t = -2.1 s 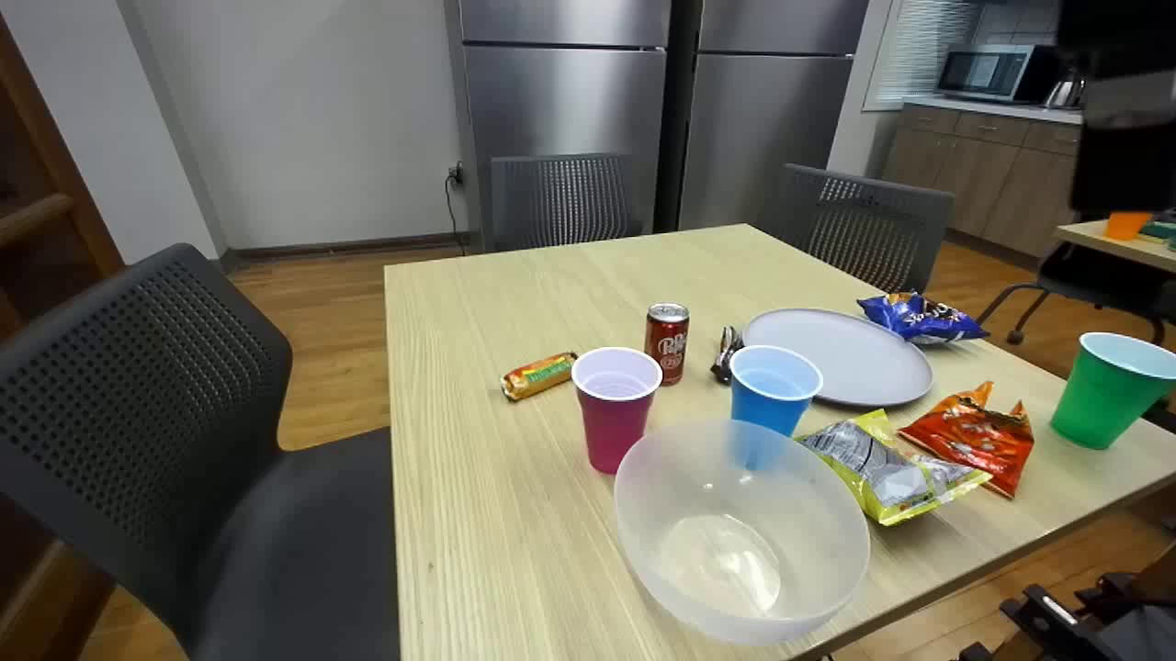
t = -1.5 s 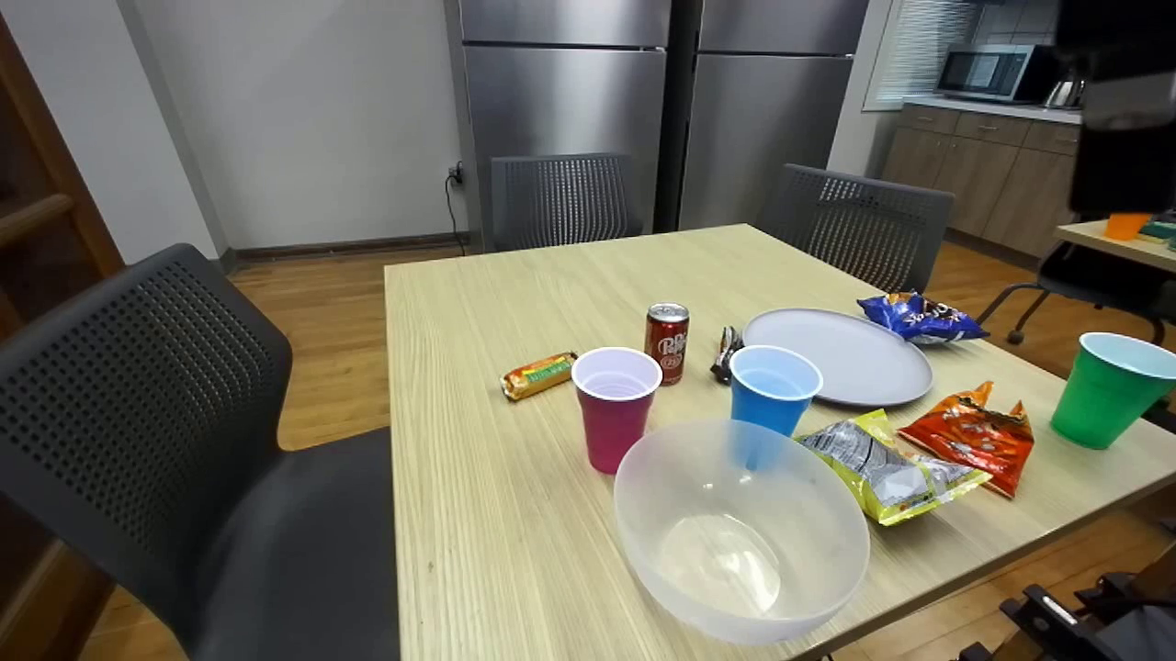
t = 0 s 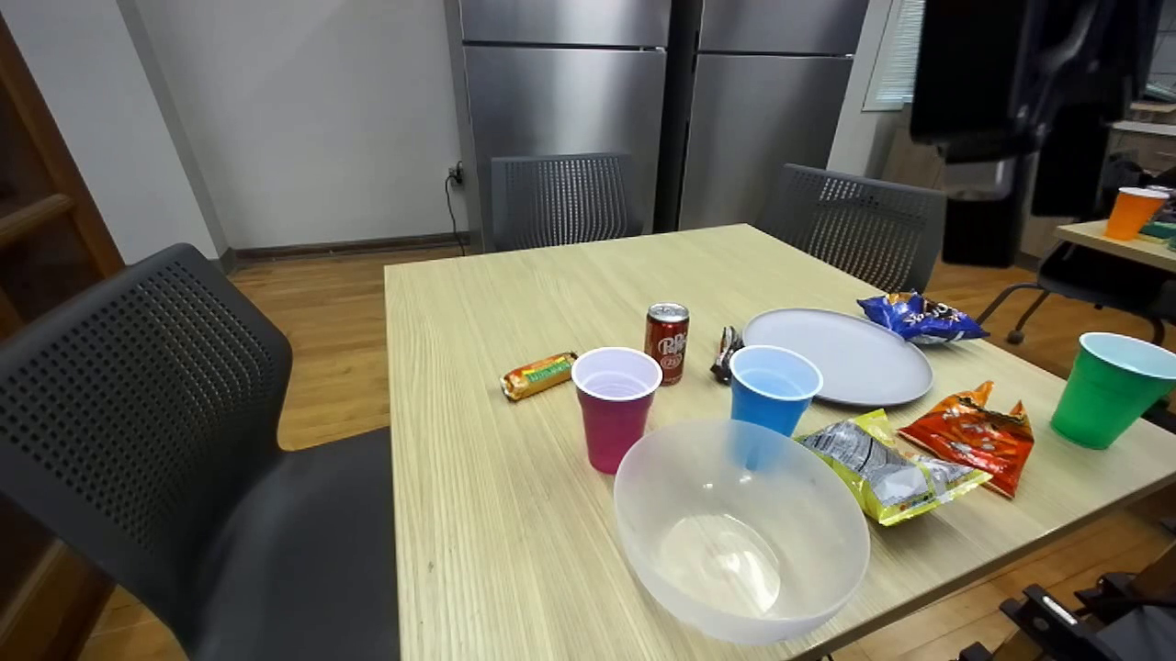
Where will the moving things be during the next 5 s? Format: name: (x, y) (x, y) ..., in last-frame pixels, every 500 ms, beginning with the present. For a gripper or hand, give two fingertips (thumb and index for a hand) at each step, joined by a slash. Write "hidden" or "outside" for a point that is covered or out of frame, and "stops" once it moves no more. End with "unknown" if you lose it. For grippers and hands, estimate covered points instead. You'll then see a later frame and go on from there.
gripper: (1051, 211)/(989, 256) (956, 237)/(879, 272) (878, 252)/(795, 280) (815, 255)/(729, 278) (809, 254)/(723, 277) (797, 259)/(711, 281) (759, 269)/(684, 297) (731, 288)/(662, 312) (709, 304)/(645, 326) (684, 317)/(623, 338) (672, 336)/(613, 358)

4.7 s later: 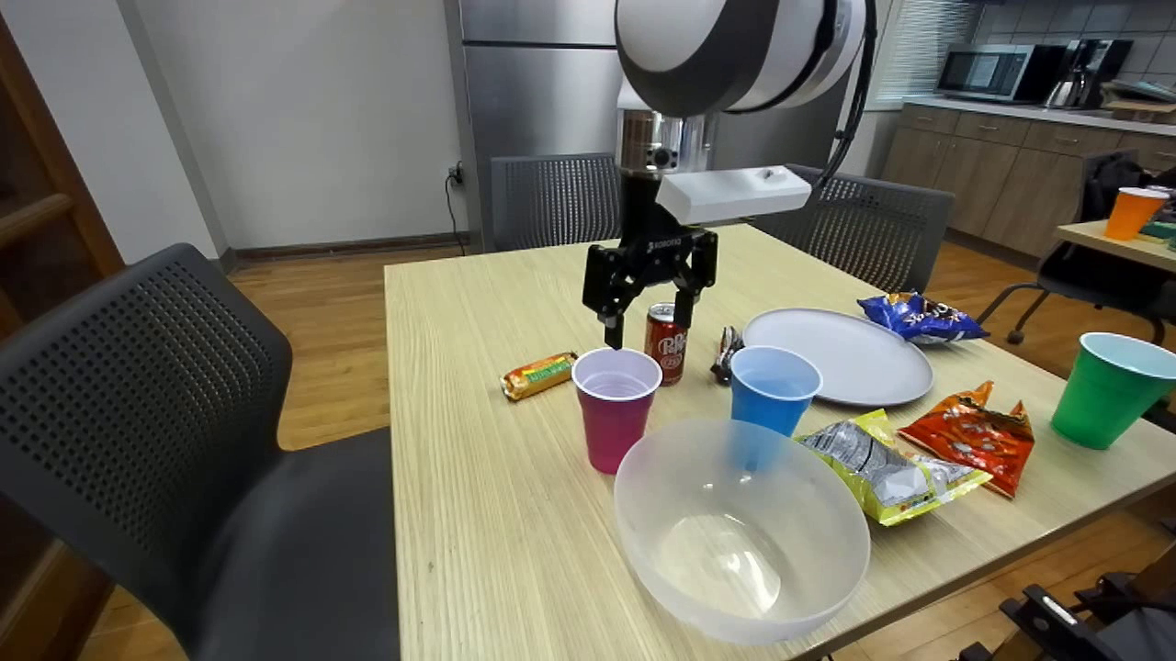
magenta plastic cup: (616, 408) (616, 408) (616, 408) (613, 405) (610, 403) (608, 396) (606, 364) (605, 312) (614, 263) (649, 235) (697, 225)
gripper: (677, 325)/(617, 346) (673, 346)/(614, 369) (673, 356)/(615, 379) (659, 368)/(624, 383) (644, 375)/(641, 376) (639, 368)/(636, 369) (639, 334)/(636, 335) (637, 288)/(634, 289) (647, 241)/(643, 241) (683, 213)/(680, 213) (735, 209)/(732, 208)

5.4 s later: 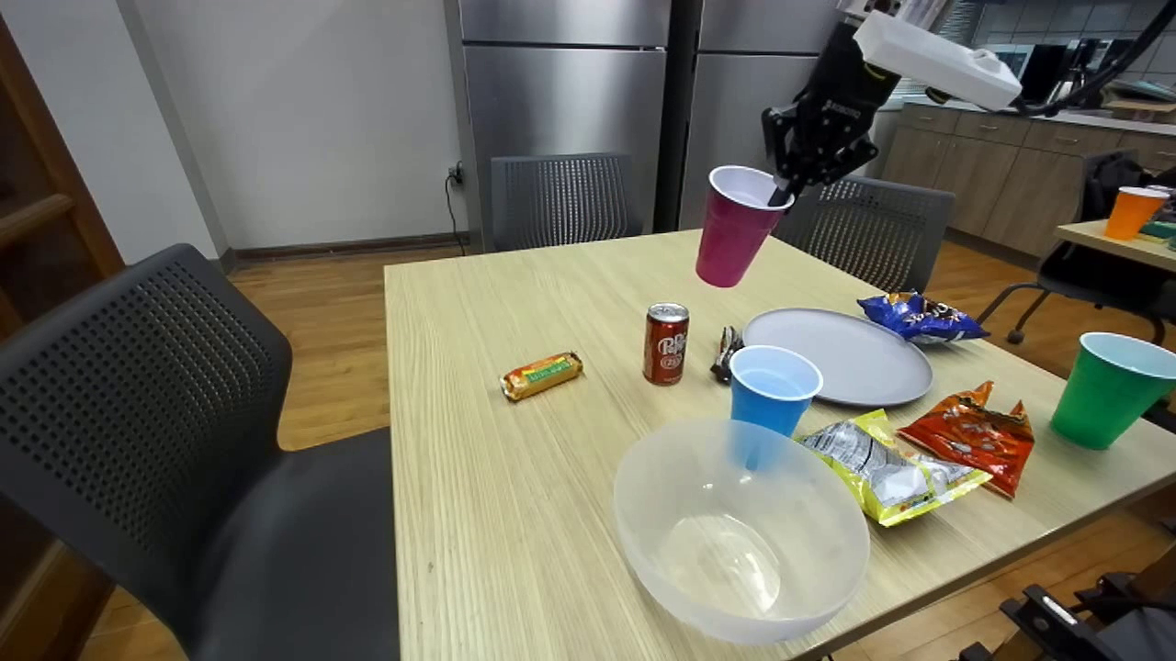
magenta plastic cup: (739, 224) (785, 224) (816, 226) (817, 242) (806, 261) (805, 282) (806, 296) (803, 303) stops
gripper: (777, 211)/(774, 211) (827, 214)/(824, 214) (861, 218)/(858, 217) (854, 235)/(851, 234) (838, 255)/(835, 254) (840, 277)/(837, 276) (842, 290)/(839, 289) (837, 293)/(834, 292) (835, 298)/(832, 297) (841, 302)/(824, 296) (858, 292)/(806, 275)

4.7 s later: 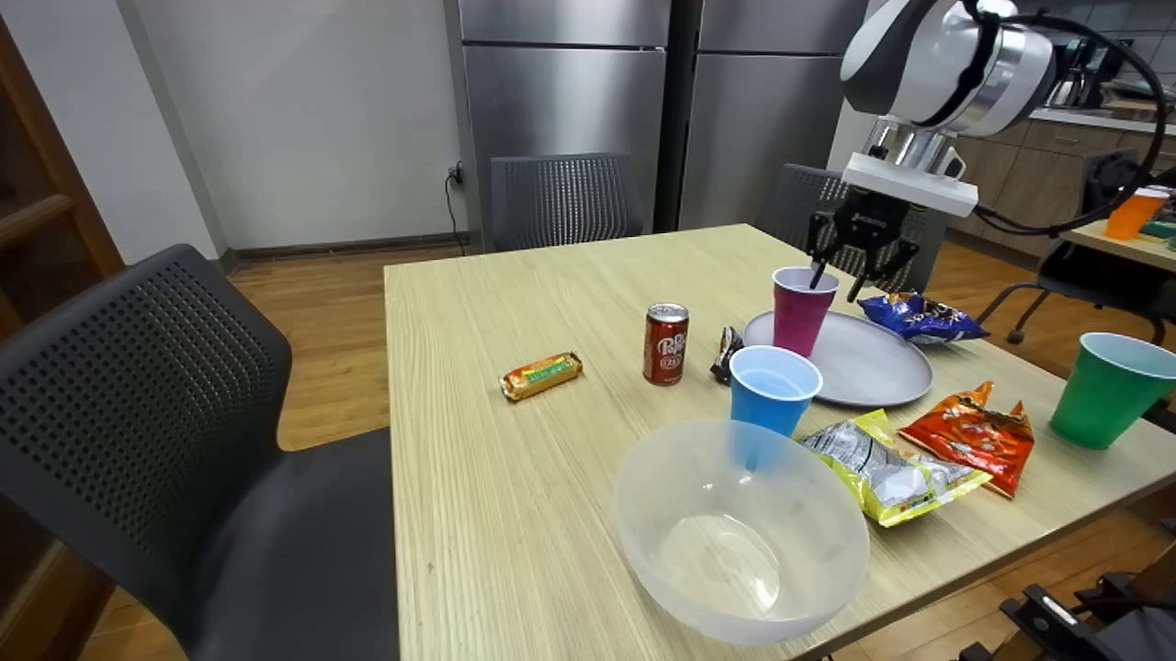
human hand (holding a container) on the left: outside outside outside outside (73, 37)/(103, 55) (233, 37)/(256, 57) (357, 51)/(378, 69) (436, 46)/(456, 66) (458, 46)/(478, 66) (472, 50)/(491, 69) (526, 54)/(543, 72)
human hand on the right: outside outside outside (123, 77)/(130, 90) (182, 95)/(187, 112) (309, 134)/(308, 149) outside outside outside outside (601, 28)/(606, 29)
gripper: (848, 300)/(814, 289) (869, 281)/(808, 260) (895, 270)/(830, 247) (930, 275)/(862, 249) (960, 270)/(892, 244) (964, 264)/(897, 237) (964, 266)/(896, 239) (975, 268)/(906, 246) (979, 267)/(912, 247) (973, 265)/(908, 248) (961, 271)/(898, 259)

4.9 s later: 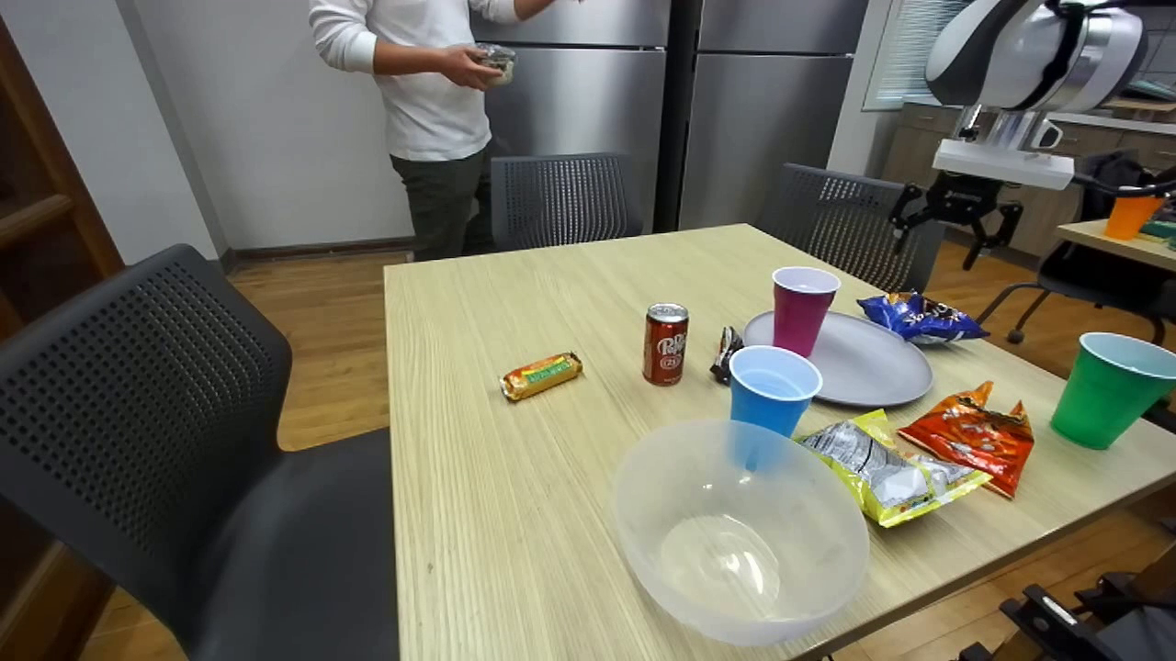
human hand (holding a container) on the left: (485, 53)/(503, 72) (638, 57)/(651, 74) (803, 61)/(810, 74) outside outside outside outside outside outside outside outside
human hand on the right: (581, 2)/(588, 0) (658, 101)/(656, 109) (783, 116)/(775, 128) outside outside outside outside outside outside outside outside
gripper: (964, 268)/(900, 255) (965, 280)/(902, 272) (965, 283)/(902, 277) (964, 288)/(901, 283) (962, 297)/(901, 293) (971, 295)/(913, 298) (978, 297)/(927, 308) (964, 297)/(918, 310) (953, 301)/(914, 312) (940, 309)/(928, 313) (936, 311)/(935, 311)

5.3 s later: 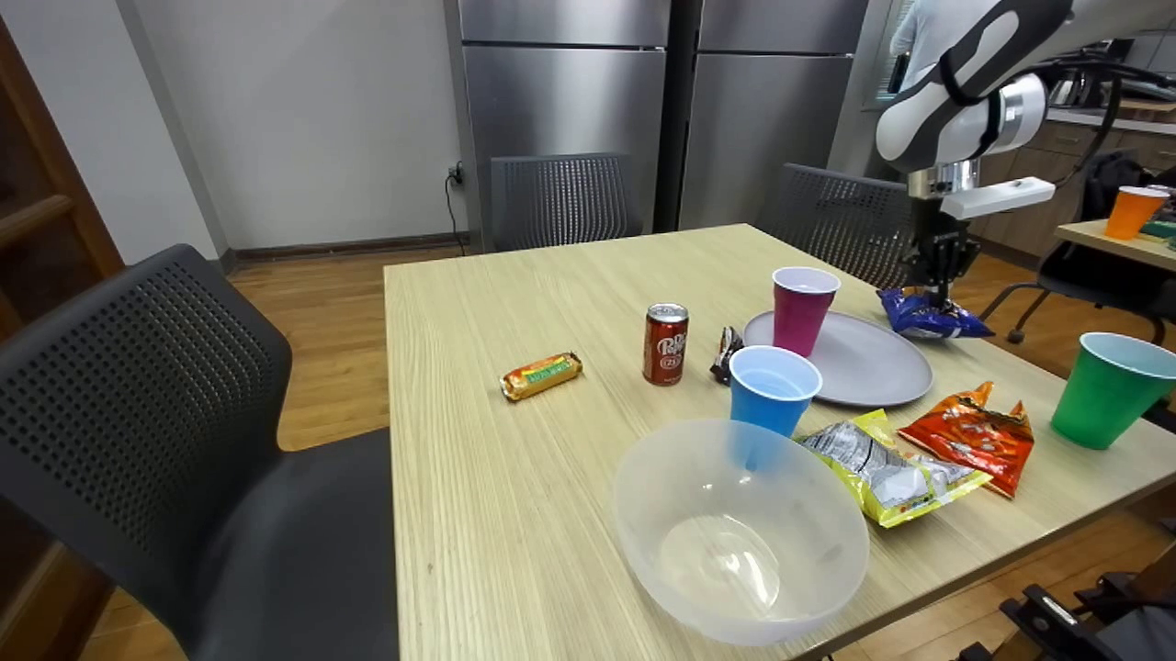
blue Doritos chip bag: (930, 314) (932, 289) (927, 267) (920, 248) (917, 227) (903, 221) (878, 229) (855, 245) (842, 274) (808, 294) (804, 346)
gripper: (939, 307)/(939, 307) (941, 281)/(941, 281) (939, 255)/(939, 255) (932, 238)/(931, 238) (930, 217)/(929, 217) (915, 209)/(915, 209) (894, 215)/(893, 215) (868, 229)/(868, 229) (863, 259)/(863, 260) (827, 274)/(826, 274) (820, 324)/(820, 325)

